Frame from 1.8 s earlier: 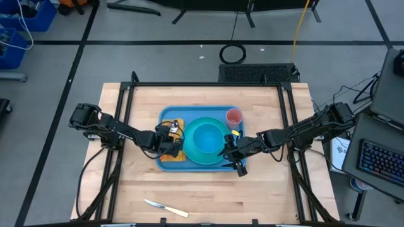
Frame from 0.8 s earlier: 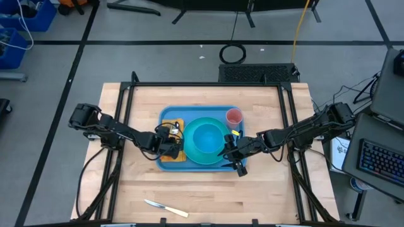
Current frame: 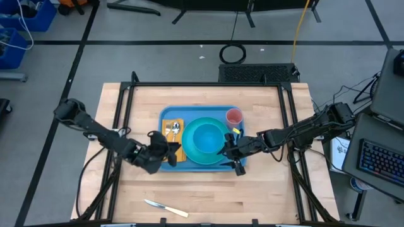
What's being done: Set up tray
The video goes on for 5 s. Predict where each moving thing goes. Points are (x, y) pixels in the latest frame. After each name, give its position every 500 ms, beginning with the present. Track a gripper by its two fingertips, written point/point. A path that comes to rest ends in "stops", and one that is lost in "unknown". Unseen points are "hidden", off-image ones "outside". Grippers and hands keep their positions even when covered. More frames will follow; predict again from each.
green plate: (206, 141) (206, 141) (206, 141) (206, 141) (207, 140) (211, 137) stops
robot's left gripper: (179, 142)/(181, 144) (176, 152)/(178, 154) (175, 154)/(176, 157) (174, 155)/(176, 158) (174, 155)/(175, 158) (174, 155)/(176, 158) (174, 155)/(175, 158) (174, 155)/(175, 158) (174, 155)/(175, 158) (174, 166)/(175, 170) (174, 187)/(173, 191)
robot's right gripper: (219, 165)/(217, 155) (225, 164)/(224, 157) (229, 162)/(227, 156) (226, 157)/(225, 152) (225, 156)/(224, 151) (226, 154)/(225, 153) (226, 160)/(225, 157) (225, 164)/(224, 160) (220, 166)/(219, 162) (211, 182)/(209, 178) (211, 190)/(210, 186)

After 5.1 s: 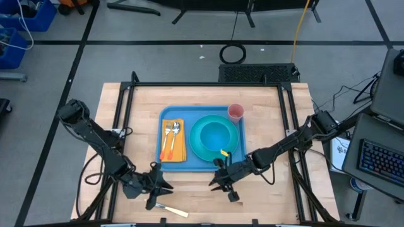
knife with cream handle: (167, 208) (167, 208) (167, 208) (167, 208) (167, 208) (167, 208) (167, 208) (166, 211) (165, 211) (164, 202) (166, 191)
robot's left gripper: (173, 189)/(173, 193) (172, 191)/(171, 195) (169, 192)/(168, 196) (168, 190)/(168, 195) (165, 195)/(164, 200) (162, 198)/(161, 202) (162, 198)/(161, 202) (162, 198)/(161, 202) (162, 198)/(161, 202) (162, 197)/(162, 201) (163, 187)/(163, 192)
robot's right gripper: (211, 191)/(209, 187) (202, 212)/(199, 207) (187, 211)/(185, 206) (179, 217)/(176, 208) (175, 222)/(172, 209) (176, 219)/(174, 206) (177, 217)/(176, 206) (178, 212)/(178, 209) (175, 212)/(175, 209) (174, 205)/(174, 202) (177, 192)/(177, 189)

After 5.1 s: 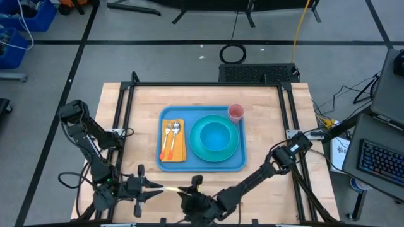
knife with cream handle: (167, 189) (173, 175) (174, 168) (168, 170) (167, 171) (167, 168) (166, 167) (165, 168) (163, 170) (164, 175) (171, 179)
robot's left gripper: (163, 187)/(163, 191) (161, 188)/(161, 193) (162, 189)/(162, 194) (170, 182)/(170, 186) (174, 174)/(174, 178) (168, 165)/(169, 169) (171, 170)/(172, 174) (174, 165)/(177, 176) (173, 170)/(174, 179) stops
robot's right gripper: (178, 191)/(178, 188) (185, 178)/(186, 176) (190, 172)/(192, 170) (180, 175)/(181, 173) (181, 174)/(183, 172) (180, 171)/(182, 169) (179, 171)/(181, 169) (179, 172)/(180, 170) (177, 173)/(178, 171) (177, 179)/(178, 176) (176, 181)/(178, 178)

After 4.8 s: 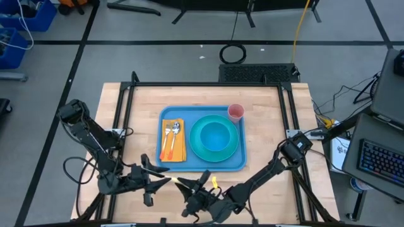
knife with cream handle: (167, 179) (177, 178) (177, 212) (178, 211) (179, 210) (180, 209) (180, 209) (180, 209) (179, 209) (175, 207) (167, 207)
robot's left gripper: (170, 168)/(172, 177) (171, 170)/(172, 179) (172, 176)/(172, 176) (172, 177)/(172, 178) (171, 181)/(171, 183) (171, 179)/(171, 181) (171, 178)/(171, 181) (171, 178)/(171, 181) (171, 178)/(171, 181) (171, 179)/(172, 181) (167, 178)/(167, 180)
robot's right gripper: (176, 181)/(177, 179) (176, 178)/(176, 178) (181, 185)/(181, 185) (186, 204)/(186, 204) (199, 198)/(198, 195) (197, 198)/(193, 187) (195, 197)/(189, 188) (193, 197)/(188, 188) (190, 196)/(188, 192) (188, 195)/(188, 193) (183, 200)/(183, 198)

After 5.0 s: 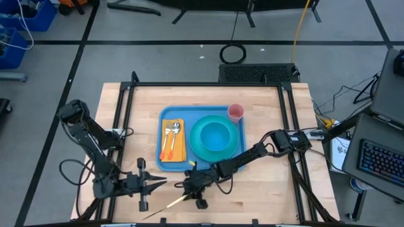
knife with cream handle: (167, 207) (172, 190) (178, 172) (180, 168) (180, 171) (180, 172) (179, 169) (174, 161) (170, 177) (182, 185) (191, 180)
robot's left gripper: (167, 178)/(167, 180) (162, 178)/(162, 181) (147, 176)/(148, 179) (151, 167)/(152, 178) (157, 164)/(159, 178) (161, 166)/(162, 174) (162, 170)/(162, 171) (158, 160)/(158, 160) (155, 170)/(155, 170) (171, 175)/(171, 175) (183, 167)/(183, 167)
robot's right gripper: (183, 200)/(183, 198) (177, 203)/(177, 202) (187, 174)/(187, 172) (193, 170)/(193, 168) (193, 172)/(193, 170) (193, 172)/(193, 170) (193, 172)/(193, 170) (194, 178)/(193, 170) (197, 185)/(196, 176) (201, 195)/(198, 186) (201, 195)/(199, 186)

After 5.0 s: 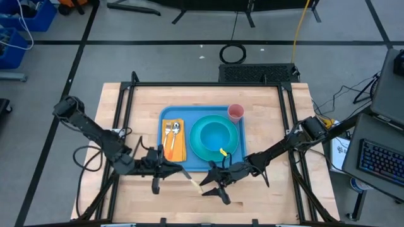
knife with cream handle: (191, 180) (193, 179) (194, 177) (196, 176) (194, 175) (192, 172) (186, 158) (179, 142) (180, 140) (178, 141) (174, 142)
robot's left gripper: (183, 167)/(183, 167) (187, 162)/(187, 162) (188, 162)/(188, 162) (187, 162)/(187, 162) (187, 162)/(187, 164) (178, 160)/(179, 162) (163, 162)/(163, 162) (155, 162)/(156, 163) (151, 165)/(152, 166) (151, 167)/(151, 167) (151, 169)/(151, 169)
robot's right gripper: (201, 195)/(199, 186) (201, 194)/(199, 186) (201, 194)/(199, 186) (200, 189)/(200, 186) (198, 186)/(198, 184) (197, 185)/(197, 184) (192, 171)/(192, 169) (181, 165)/(181, 164) (177, 162)/(178, 162) (181, 159)/(182, 159) (174, 161)/(175, 161)

